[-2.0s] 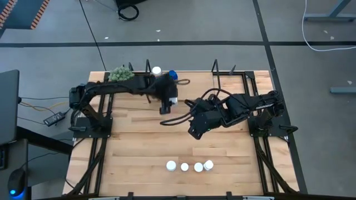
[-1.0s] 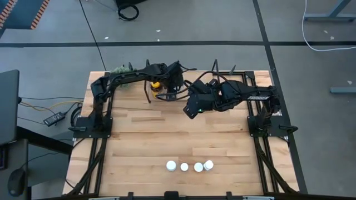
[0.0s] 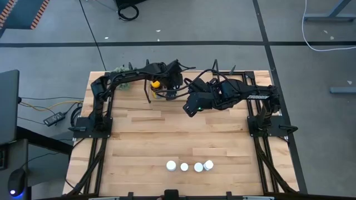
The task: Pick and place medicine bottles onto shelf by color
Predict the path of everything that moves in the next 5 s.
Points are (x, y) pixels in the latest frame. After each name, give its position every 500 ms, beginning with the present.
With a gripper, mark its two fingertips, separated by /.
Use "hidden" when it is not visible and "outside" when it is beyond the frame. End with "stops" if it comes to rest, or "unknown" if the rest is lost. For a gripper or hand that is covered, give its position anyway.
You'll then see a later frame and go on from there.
robot's left gripper: (176, 86)/(177, 93) (176, 85)/(177, 93) (174, 84)/(175, 93) (177, 73)/(180, 83) (164, 78)/(167, 86) (144, 86)/(147, 94) (136, 90)/(139, 98) (137, 102)/(138, 110) (137, 101)/(139, 107) (142, 100)/(145, 105) (145, 106)/(148, 112)
robot's right gripper: (188, 99)/(198, 90) (189, 99)/(198, 90) (190, 98)/(199, 90) (190, 101)/(199, 92) (185, 109)/(192, 97) (172, 131)/(175, 120) (166, 143)/(169, 132) (169, 162)/(170, 148) (175, 170)/(173, 156) (172, 172)/(169, 159) (171, 171)/(169, 158)

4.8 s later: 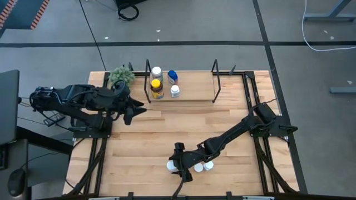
white bottle with dark-printed label: (171, 166) (172, 165) (171, 163) (167, 158) hidden hidden (177, 82) (182, 80) (187, 79) (188, 77) hidden
robot's left gripper: (144, 104)/(147, 110) (145, 107)/(148, 113) (145, 108)/(147, 113) (144, 108)/(147, 113) (141, 108)/(143, 114) (137, 107)/(138, 113) (136, 105)/(138, 111) (136, 100)/(139, 106) (136, 98)/(139, 103) stops
robot's right gripper: (171, 173)/(169, 160) (172, 170)/(170, 158) (172, 168)/(171, 160) (164, 154)/(166, 146) (164, 115)/(169, 109) (172, 88)/(179, 84) (185, 70)/(193, 69) (182, 72)/(189, 70) (185, 73)/(192, 72) (185, 74)/(193, 73) (184, 78)/(192, 77)

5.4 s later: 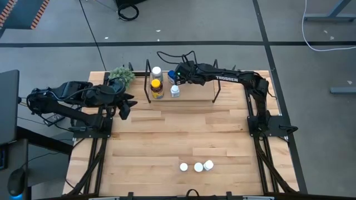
robot's left gripper: (134, 97)/(138, 102) (135, 97)/(138, 102) (138, 95)/(140, 101) (139, 102)/(140, 108) (138, 116)/(139, 123) (139, 122)/(140, 128) (141, 123)/(142, 129) (141, 123)/(142, 130) (141, 123)/(142, 129) (141, 117)/(142, 124) (127, 104)/(129, 111)
robot's right gripper: (184, 77)/(192, 75) (178, 94)/(185, 89) (170, 145)/(171, 135) (172, 166)/(173, 155) (181, 172)/(182, 158) (182, 175)/(183, 161) (186, 176)/(186, 162) (182, 174)/(183, 162) (182, 170)/(183, 163) (177, 150)/(180, 143) (178, 115)/(182, 110)

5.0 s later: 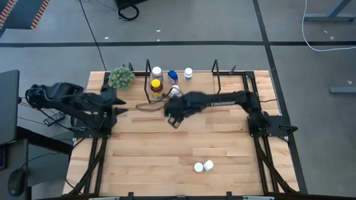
robot's left gripper: (127, 104)/(129, 111) (120, 100)/(122, 106) (120, 94)/(122, 100) (124, 92)/(127, 97) (130, 92)/(134, 97) (131, 92)/(135, 97) (131, 92)/(135, 97) (131, 92)/(135, 97) (131, 92)/(135, 97) (131, 92)/(135, 97) (133, 98)/(136, 104)
robot's right gripper: (178, 115)/(182, 110) (184, 104)/(186, 98) (187, 94)/(189, 88) (187, 92)/(189, 86) (187, 90)/(189, 85) (187, 92)/(189, 86) (186, 91)/(188, 85) (186, 88)/(189, 82) (192, 97)/(195, 92) (193, 125)/(196, 118) (199, 156)/(204, 145)

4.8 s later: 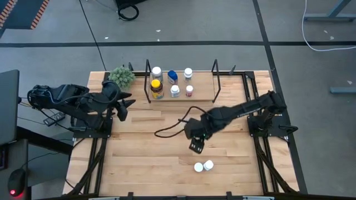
robot's left gripper: (132, 95)/(136, 100) (134, 101)/(136, 106) (134, 103)/(137, 108) (134, 107)/(137, 112) (136, 109)/(139, 114) (140, 111)/(143, 117) (140, 111)/(143, 117) (140, 111)/(143, 117) (141, 108)/(144, 113) (144, 102)/(148, 106) (144, 100)/(148, 104)
robot's right gripper: (195, 144)/(200, 135) (208, 172)/(210, 158) (210, 172)/(212, 160) (209, 169)/(210, 157) (208, 168)/(209, 158) (208, 162)/(209, 154) (200, 133)/(204, 127) (203, 100)/(207, 95) (201, 81)/(206, 77) (202, 80)/(205, 76) (200, 78)/(204, 74)

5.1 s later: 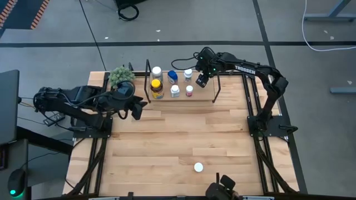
robot's left gripper: (144, 99)/(148, 103) (144, 99)/(148, 103) (144, 99)/(148, 103) (144, 100)/(148, 103) (144, 100)/(148, 105) (145, 104)/(148, 110) (147, 104)/(150, 110) (148, 108)/(149, 115) stops
robot's right gripper: (200, 80)/(203, 75) (202, 78)/(205, 74) (201, 79)/(206, 73) (200, 71)/(205, 63) (197, 87)/(201, 78) (195, 119)/(201, 112) (190, 150)/(199, 144) (194, 168)/(204, 163) (194, 169)/(199, 157) (196, 177)/(197, 164) (195, 173)/(196, 160)

